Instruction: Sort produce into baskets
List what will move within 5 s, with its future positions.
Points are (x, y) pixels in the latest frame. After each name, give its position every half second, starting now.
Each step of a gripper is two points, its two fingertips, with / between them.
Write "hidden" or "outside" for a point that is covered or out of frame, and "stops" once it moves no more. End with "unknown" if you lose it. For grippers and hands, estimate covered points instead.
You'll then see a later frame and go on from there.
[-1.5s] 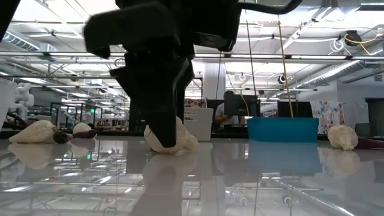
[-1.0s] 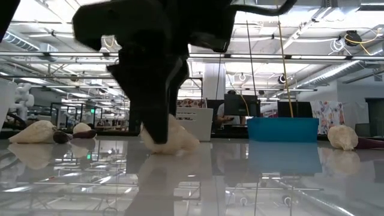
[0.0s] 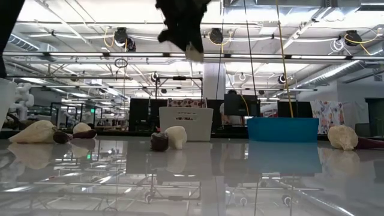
white garlic bulb: (35, 133) (35, 133) (35, 133) (35, 133) (35, 133) (36, 133) (36, 133) (36, 133) (69, 121) (125, 101) (181, 80)
robot's left gripper: (194, 57)/(201, 52) (187, 71)/(196, 68) (179, 70)/(192, 64) (115, 50)/(125, 43) (53, 75)/(65, 71) (33, 110)/(29, 108) (38, 125)/(22, 129) (47, 138)/(29, 146) (40, 131)/(29, 135) (123, 83)/(124, 80) (206, 58)/(214, 51)

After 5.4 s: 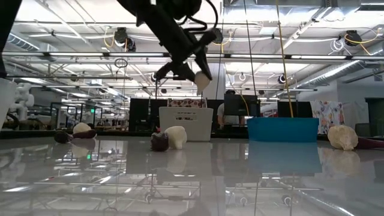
white garlic bulb: (343, 137) (343, 137) (343, 137) (343, 137) (343, 137) (343, 137) (347, 138) (334, 128) (252, 81) (199, 83) (187, 107)
robot's left gripper: (202, 84)/(211, 79) (188, 97)/(196, 94) (182, 102)/(193, 100) (193, 93)/(202, 87) (157, 82)/(164, 77) (149, 59)/(157, 55) (122, 88)/(129, 88) (128, 94)/(136, 90) (133, 89)/(141, 82) (134, 79)/(140, 69) (134, 78)/(139, 70)
robot's right gripper: outside (370, 45)/(369, 48) (333, 54)/(341, 62) (346, 71)/(362, 72) (339, 110)/(358, 111) (332, 125)/(347, 127) (335, 137)/(347, 136) (335, 139)/(343, 139) (233, 72)/(240, 78) (192, 79)/(199, 84) (175, 96)/(185, 100)

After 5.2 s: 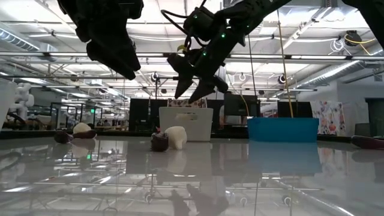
white garlic bulb: (83, 130) (83, 130) (83, 130) (83, 130) (83, 130) (84, 130) (86, 131) (87, 131) (87, 131) (97, 123) (160, 85)
robot's left gripper: (134, 78)/(138, 69) (141, 72)/(151, 60) (104, 95)/(118, 93) (86, 102)/(101, 104) (77, 118)/(93, 121) (73, 128)/(89, 130) (81, 127)/(96, 129) (82, 130)/(96, 132) (83, 136)/(94, 138) (94, 129)/(103, 130) (162, 90)/(168, 84)
robot's right gripper: (176, 97)/(189, 101) (202, 76)/(214, 83) (232, 28)/(238, 41) (259, 2)/(263, 19) outside/(280, 13) stops

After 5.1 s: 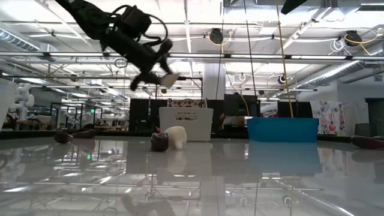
white garlic bulb: (169, 80) (185, 92) hidden hidden hidden hidden hidden hidden hidden hidden hidden
white garlic bulb: (175, 137) (175, 137) (175, 137) (175, 137) (175, 137) (175, 137) (175, 137) (175, 137) (177, 131) (191, 93) (197, 73)
robot's left gripper: (170, 86)/(176, 80) (186, 98)/(193, 92) (190, 88)/(201, 79) (215, 58)/(220, 36) (194, 66)/(204, 37) (180, 107)/(188, 97) (177, 135)/(185, 133) (179, 135)/(187, 133) (181, 135)/(185, 134) (205, 78)/(208, 75) (194, 79)/(198, 76)
robot's right gripper: outside/(283, 14) outside/(285, 13) outside/(290, 9) outside/(288, 8) outside/(284, 8) outside/(271, 4) outside/(271, 3) outside/(269, 5) outside/(269, 5) outside/(279, 13) outside/(308, 15)

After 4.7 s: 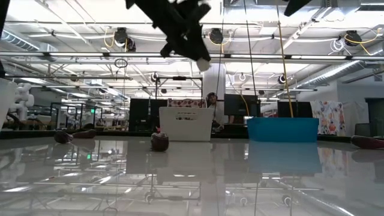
white garlic bulb: (203, 64) (192, 80) hidden hidden hidden hidden hidden hidden hidden hidden hidden
white garlic bulb: hidden hidden hidden hidden hidden hidden hidden hidden (258, 21) (214, 57) (196, 96)
robot's left gripper: (206, 62)/(210, 59) (190, 81)/(194, 79) (186, 83)/(194, 79) (191, 81)/(198, 76) (196, 77)/(204, 72) (197, 75)/(205, 70) (196, 76)/(204, 71) (193, 64)/(201, 58) (154, 57)/(161, 53) (125, 68)/(133, 60) (121, 60)/(131, 49)
robot's right gripper: (284, 2)/(286, 16) outside/(347, 4) outside outside outside outside outside outside (281, 26)/(279, 33) (201, 61)/(206, 64) (194, 87)/(204, 90)

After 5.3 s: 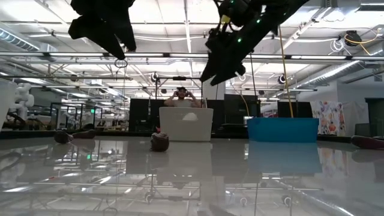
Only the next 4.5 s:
long purple eggplant: hidden hidden hidden hidden hidden hidden hidden hidden (291, 78) (286, 104)
robot's left gripper: (124, 59)/(134, 49) (138, 57)/(145, 50) (172, 49)/(174, 40) (184, 44)/(185, 33) (189, 48)/(192, 35) (202, 34)/(209, 16) (198, 21)/outside (194, 12)/outside (184, 21)/outside (170, 39)/(180, 23)
robot's right gripper: (200, 80)/(210, 84) (240, 66)/(256, 78) (307, 32)/(337, 58) outside outside outside (359, 74)/(362, 76) (287, 49)/(289, 50) (265, 75)/(267, 75) (268, 106)/(269, 105)

